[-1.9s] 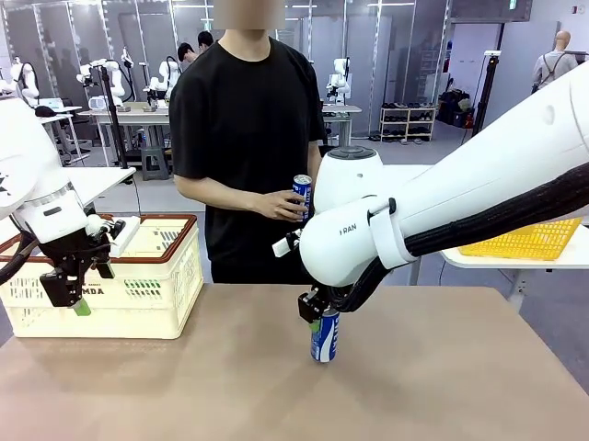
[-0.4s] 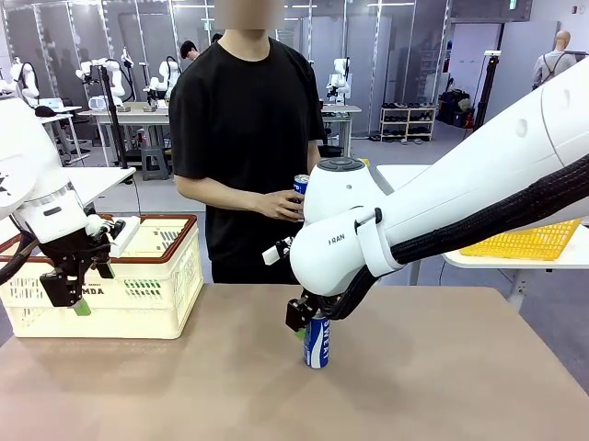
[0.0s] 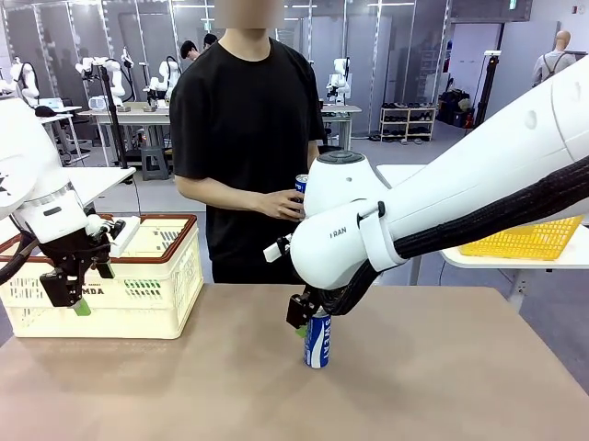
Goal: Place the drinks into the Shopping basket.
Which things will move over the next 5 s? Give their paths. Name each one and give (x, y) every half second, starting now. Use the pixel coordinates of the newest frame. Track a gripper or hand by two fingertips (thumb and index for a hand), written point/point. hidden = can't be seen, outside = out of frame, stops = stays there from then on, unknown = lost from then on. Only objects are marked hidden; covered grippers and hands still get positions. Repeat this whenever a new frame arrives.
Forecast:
blue Pocari Sweat can: (302, 198) (305, 198) (308, 198) (309, 198) (308, 199) (309, 200) (334, 220) (392, 268) (450, 316) (452, 321) (453, 325)
hand on the left: (295, 191)/(306, 197) (298, 190)/(309, 197) (302, 190)/(313, 197) (303, 190)/(314, 197) (303, 191)/(313, 197) (304, 192)/(314, 198) (327, 209)/(339, 217) (384, 251)/(396, 266) (441, 293)/(454, 315) (384, 285)/(390, 300) (328, 277)/(326, 285)
hand on the right: outside outside (326, 247)/(329, 254) (326, 247)/(330, 254) (326, 248)/(330, 254) (327, 248)/(331, 255) (329, 248)/(331, 255) outside outside outside (375, 240)/(377, 246)
robot's left gripper: (84, 313)/(108, 278) (84, 313)/(108, 278) (84, 312)/(108, 277) (84, 312)/(108, 277) (84, 312)/(108, 277) (120, 317)/(145, 281) (210, 311)/(230, 278) (263, 312)/(280, 280) (254, 307)/(272, 276) (199, 321)/(222, 287) (194, 327)/(216, 292)
robot's right gripper: (332, 310)/(302, 332) (365, 293)/(337, 319) (469, 275)/(442, 301) (525, 290)/(496, 312) stops

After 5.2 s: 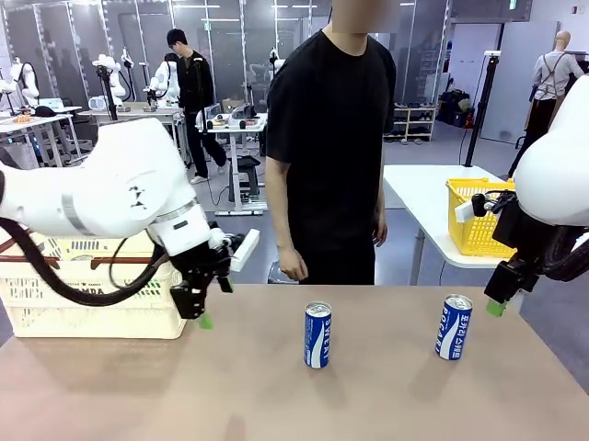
blue Pocari Sweat can: (318, 335) (318, 335) (318, 335) (318, 335) (318, 335) (318, 335) (318, 335) (318, 335) (318, 335) (320, 329) (309, 294)
hand on the left: (306, 274)/(300, 279) (296, 275)/(292, 280) (270, 271)/(266, 277) (253, 271)/(248, 278) (236, 272)/(231, 278) (229, 273)/(224, 279) (224, 273)/(219, 279) (233, 273)/(227, 279) (245, 272)/(239, 278) (261, 272)/(255, 278) (283, 276)/(279, 282)
hand on the right: (375, 240)/(377, 246) (373, 242)/(374, 249) (370, 247)/(372, 256) (355, 247)/(357, 256) (341, 246)/(343, 256) (331, 245)/(333, 254) (323, 244)/(325, 254) (329, 243)/(332, 252) (339, 241)/(341, 249) (355, 242)/(356, 250) (374, 244)/(375, 252)
robot's left gripper: (210, 323)/(231, 289) (264, 313)/(281, 282) (288, 313)/(302, 282) (288, 314)/(303, 284) (300, 318)/(315, 288) (311, 329)/(327, 301) (313, 336)/(328, 309) (314, 335)/(327, 315) (318, 330)/(323, 323) (318, 333)/(328, 317) (306, 294)/(316, 278)

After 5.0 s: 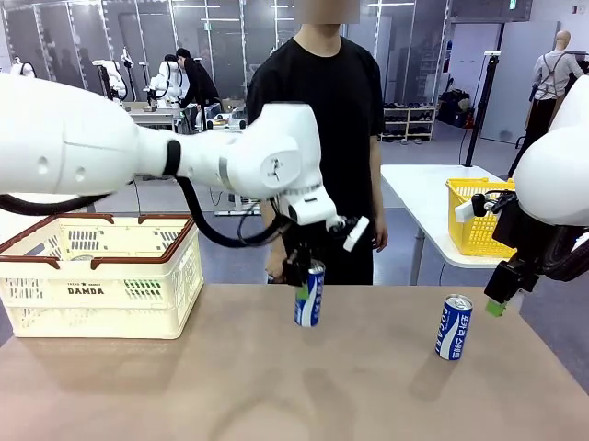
blue Pocari Sweat can: (309, 294) (298, 229) (296, 209) (294, 211) (267, 198) (196, 177) (139, 181) (115, 195) (112, 201) (110, 215) (104, 240)
hand on the left: (283, 276)/(279, 282) (305, 274)/(298, 280) (292, 268)/(285, 274) (277, 263)/(271, 268) (263, 259)/(258, 264) (251, 259)/(246, 264) (236, 260)/(231, 265) (217, 262)/(212, 267) (212, 266)/(206, 271) (216, 270)/(209, 276) (222, 272)/(216, 278)
hand on the right: (374, 244)/(375, 252) (385, 247)/(388, 255) (387, 251)/(389, 260) (378, 258)/(381, 266) (368, 260)/(370, 268) (355, 257)/(356, 264) (341, 256)/(343, 263) (325, 256)/(326, 264) (317, 252)/(319, 260) (319, 246)/(322, 255) (322, 242)/(326, 252)
robot's left gripper: (306, 294)/(316, 278) (294, 226)/(303, 209) (292, 211)/(301, 193) (292, 213)/(301, 195) (267, 202)/(274, 184) (189, 172)/(192, 155) (125, 185)/(125, 168) (107, 201)/(105, 184) (110, 201)/(108, 185) (107, 220)/(107, 204) (101, 244)/(104, 231)

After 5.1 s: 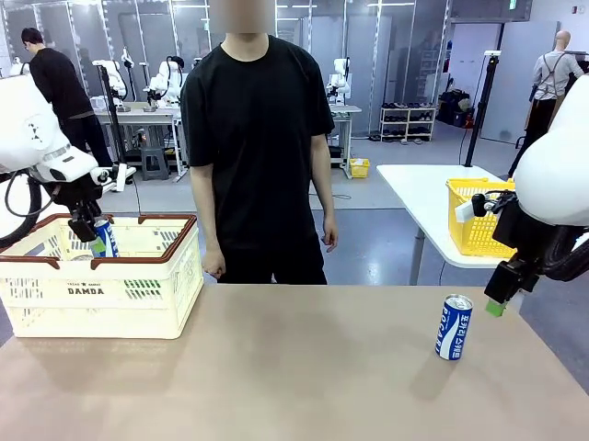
blue Pocari Sweat can: (103, 245) (103, 267) (102, 277) (103, 289) stops
robot's left gripper: (100, 249)/(103, 236) (97, 270)/(102, 257) (94, 279)/(101, 265) (93, 288)/(100, 276) (95, 291)/(103, 279) (95, 293)/(103, 280) (92, 293)/(103, 274) (90, 281)/(102, 260) (84, 259)/(96, 238) (84, 246)/(93, 224) (84, 249)/(94, 226)

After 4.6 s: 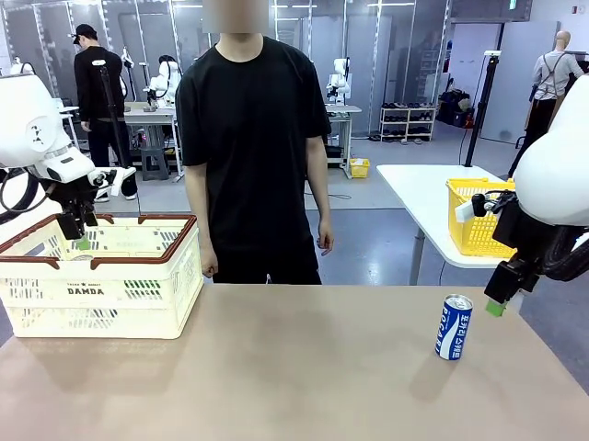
robot's left gripper: (84, 247)/(93, 225) (84, 249)/(94, 226) (84, 243)/(93, 221) (52, 213)/(68, 188) (2, 252)/(41, 221) outside/(29, 254) stops
robot's right gripper: (523, 291)/(494, 312) (523, 291)/(494, 312) (523, 292)/(494, 312) (518, 281)/(488, 301) (499, 256)/(466, 269) (498, 254)/(463, 264) (498, 254)/(462, 264) (488, 273)/(453, 282) (477, 286)/(443, 295) (474, 303)/(441, 311) (470, 307)/(439, 315)

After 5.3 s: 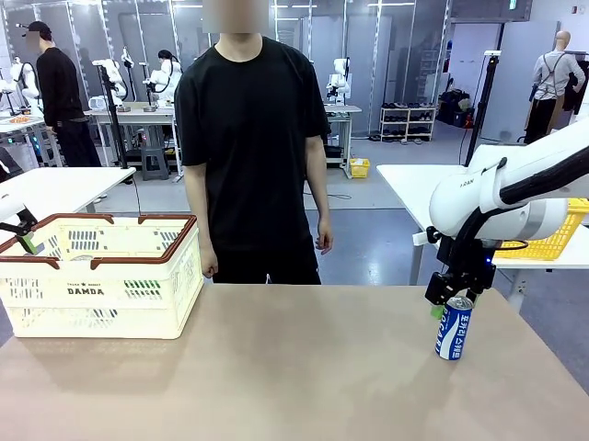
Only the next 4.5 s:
blue Pocari Sweat can: (454, 327) (454, 327) (454, 327) (452, 326) (435, 308) (382, 287) (350, 297) (325, 314) (305, 328) (303, 333)
robot's right gripper: (469, 308)/(437, 317) (469, 310)/(440, 318) (463, 317)/(444, 322) (462, 317)/(443, 322) (445, 294)/(428, 304) (390, 269)/(377, 283) (343, 279)/(334, 294) (315, 299)/(307, 316) (307, 311)/(299, 328) (305, 317)/(298, 335)

